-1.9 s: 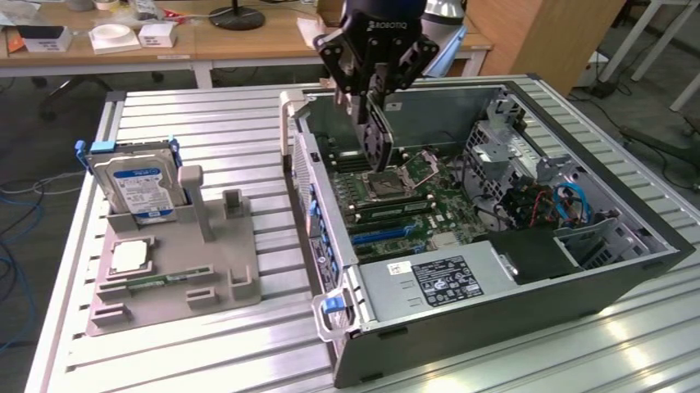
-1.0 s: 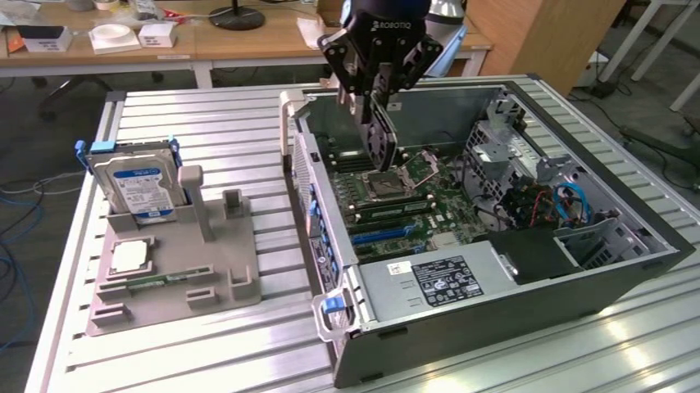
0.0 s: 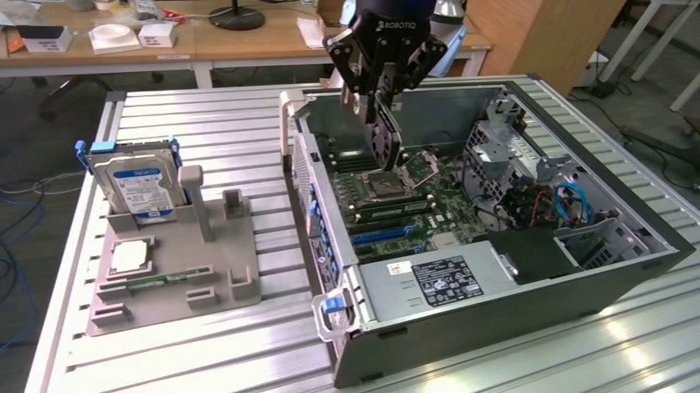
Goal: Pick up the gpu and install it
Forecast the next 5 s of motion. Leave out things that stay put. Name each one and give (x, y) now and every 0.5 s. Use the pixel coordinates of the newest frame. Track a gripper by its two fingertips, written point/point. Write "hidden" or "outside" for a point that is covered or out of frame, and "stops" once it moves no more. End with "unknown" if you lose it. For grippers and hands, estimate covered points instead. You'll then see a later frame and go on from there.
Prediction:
graphics card: (378, 124) (381, 124) (383, 124) (386, 124) (390, 124) (393, 123) (398, 123) (401, 123) (403, 122) stops
gripper: (378, 120)/(366, 121) (381, 120)/(368, 121) (383, 120)/(370, 121) (385, 120)/(372, 121) (387, 119)/(375, 121) (391, 119)/(379, 120) (396, 119)/(384, 120) (400, 118)/(387, 119) stops

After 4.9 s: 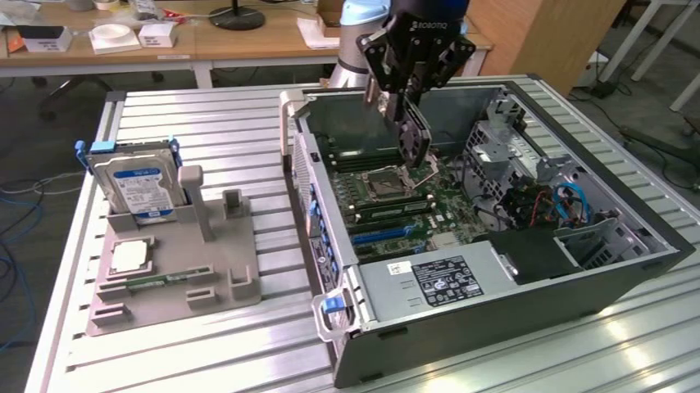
graphics card: (407, 122) (409, 122) (411, 121) (412, 121) (415, 121) (417, 121) (420, 120) (422, 120) (425, 120) (428, 120) (431, 120)
gripper: (405, 118)/(393, 119) (406, 118)/(394, 119) (408, 118)/(396, 119) (410, 117)/(398, 118) (413, 117)/(401, 118) (415, 117)/(403, 118) (418, 117)/(406, 118) (420, 117)/(409, 118) (424, 116)/(412, 117) (426, 116)/(414, 117) (429, 116)/(418, 117)

